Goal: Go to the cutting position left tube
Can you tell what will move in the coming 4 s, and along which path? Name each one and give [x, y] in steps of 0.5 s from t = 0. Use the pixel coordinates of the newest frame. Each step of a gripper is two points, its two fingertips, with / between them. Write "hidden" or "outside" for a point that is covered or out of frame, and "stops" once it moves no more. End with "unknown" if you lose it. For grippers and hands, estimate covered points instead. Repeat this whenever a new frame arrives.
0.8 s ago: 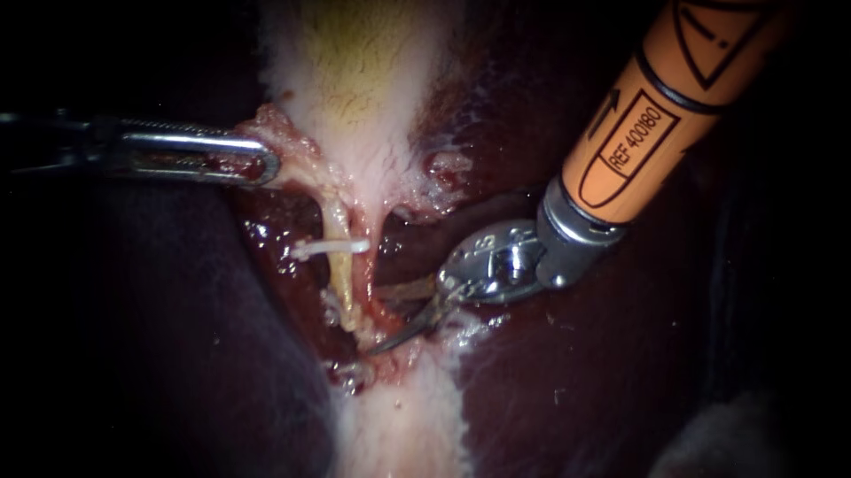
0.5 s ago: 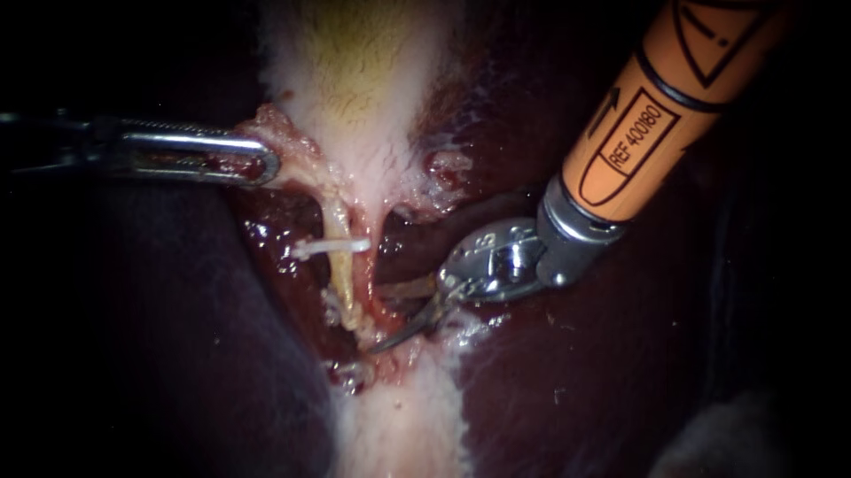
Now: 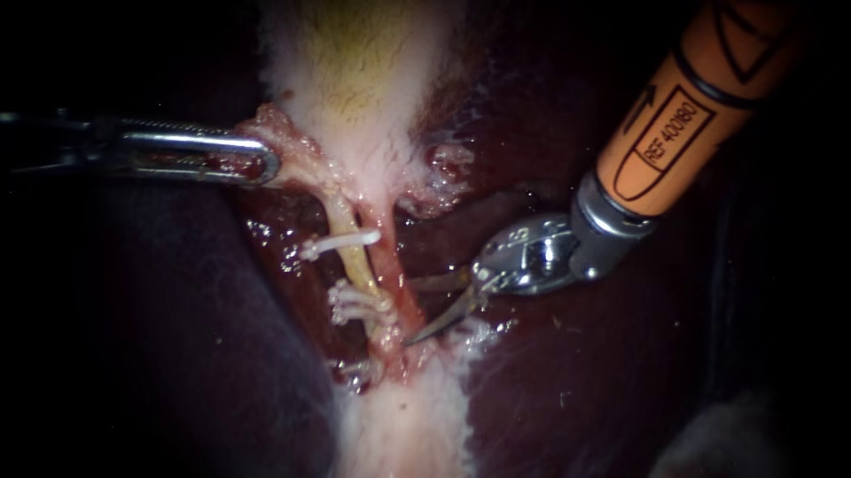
yellowish duct with white clips: [356, 268] [358, 268] [358, 268] [358, 268] [356, 268] [355, 268] [344, 272] [334, 272] [323, 272]
right gripper: [400, 284]/[406, 344] [419, 266]/[431, 324] [400, 259]/[403, 318] [378, 255]/[378, 315] [380, 252]/[378, 304] [354, 252]/[346, 300] [310, 274]/[308, 328] [282, 272]/[281, 326] [254, 270]/[254, 323]

